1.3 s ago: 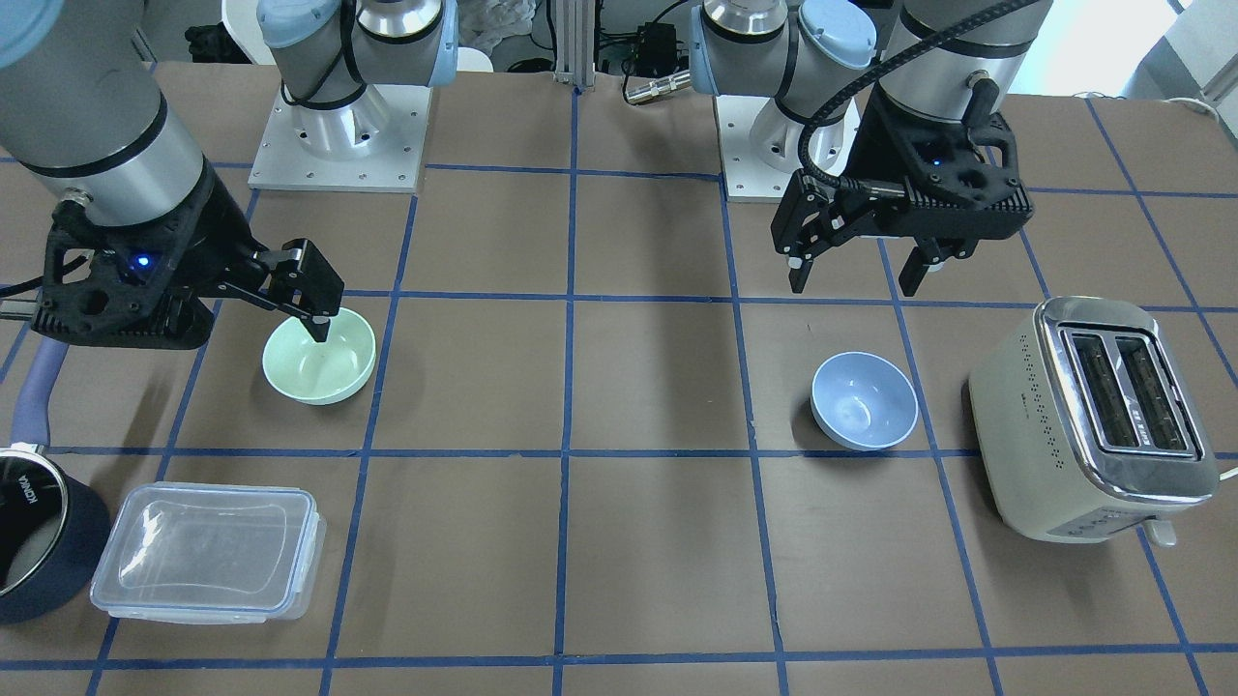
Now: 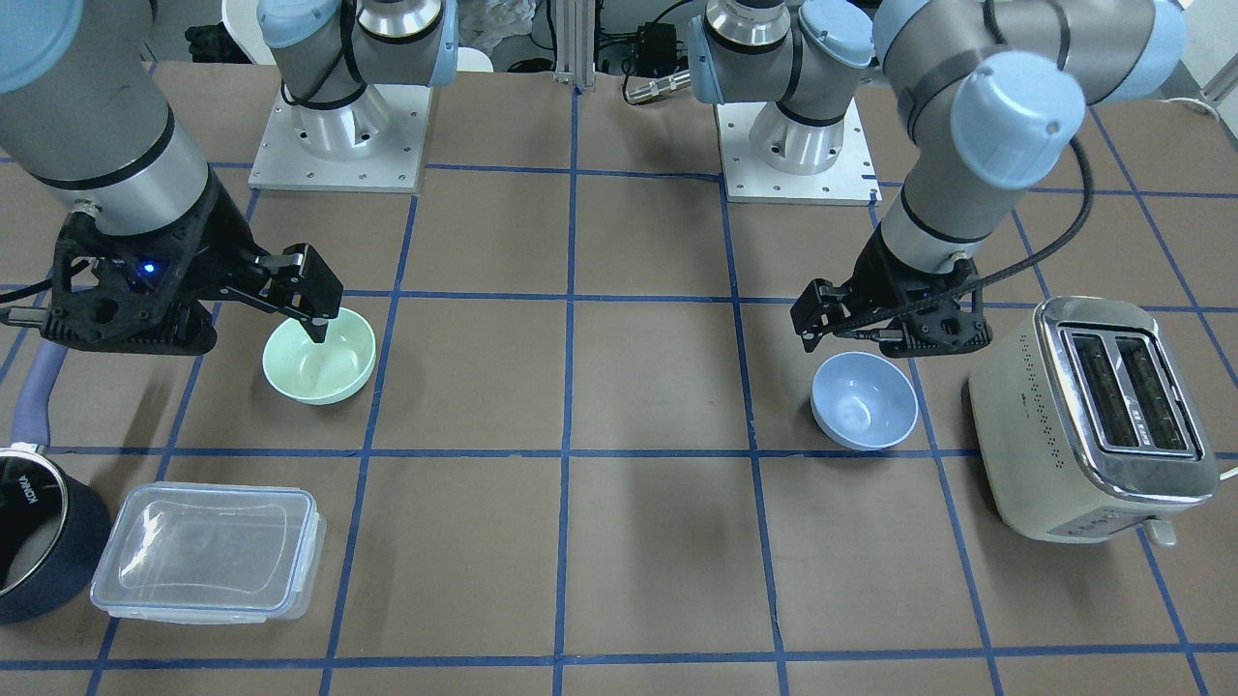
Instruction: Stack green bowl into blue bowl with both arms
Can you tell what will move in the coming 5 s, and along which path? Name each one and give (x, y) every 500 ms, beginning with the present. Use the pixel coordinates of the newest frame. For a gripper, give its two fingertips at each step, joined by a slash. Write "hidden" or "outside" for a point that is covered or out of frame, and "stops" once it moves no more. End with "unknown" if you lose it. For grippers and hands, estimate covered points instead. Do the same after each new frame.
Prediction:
green bowl: (319, 356) (319, 356) (319, 356) (319, 356) (319, 356) (319, 356) (314, 366) (314, 380) (406, 409) (530, 439) (562, 449)
blue bowl: (863, 400) (861, 409) (860, 418) (859, 427) (747, 447) (625, 469) (591, 465) (566, 462) stops
robot's left gripper: (887, 338)/(809, 345) (850, 379)/(783, 385) (844, 401)/(792, 405) (811, 428)/(804, 429) (704, 448)/(701, 449) (569, 476)/(565, 477) (536, 469)/(532, 469) (578, 464)/(531, 473) (749, 435)/(668, 443) (865, 351)/(774, 349) (897, 297)/(801, 296)
robot's right gripper: (320, 335)/(213, 330) (328, 335)/(229, 336) (277, 363)/(185, 364) (260, 359)/(178, 363) (308, 348)/(237, 351) (302, 347)/(254, 349) (272, 353)/(268, 353) (265, 380)/(261, 380) (358, 421)/(354, 421) (499, 441)/(495, 441) (517, 438)/(513, 438)

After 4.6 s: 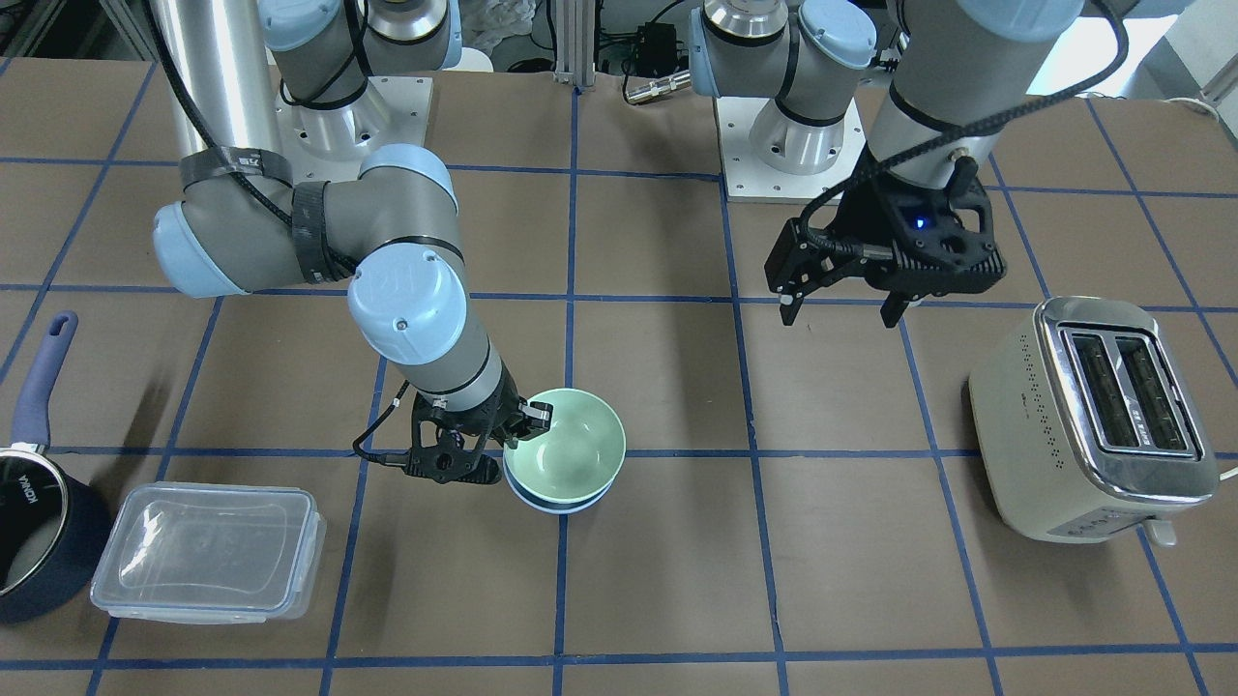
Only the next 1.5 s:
robot's left gripper: (880, 327)/(787, 325) (903, 292)/(806, 291) (931, 277)/(832, 278) (933, 277)/(834, 279)
robot's right gripper: (511, 440)/(507, 440) (517, 439)/(511, 439) (503, 434)/(439, 428) (403, 343)/(311, 342)

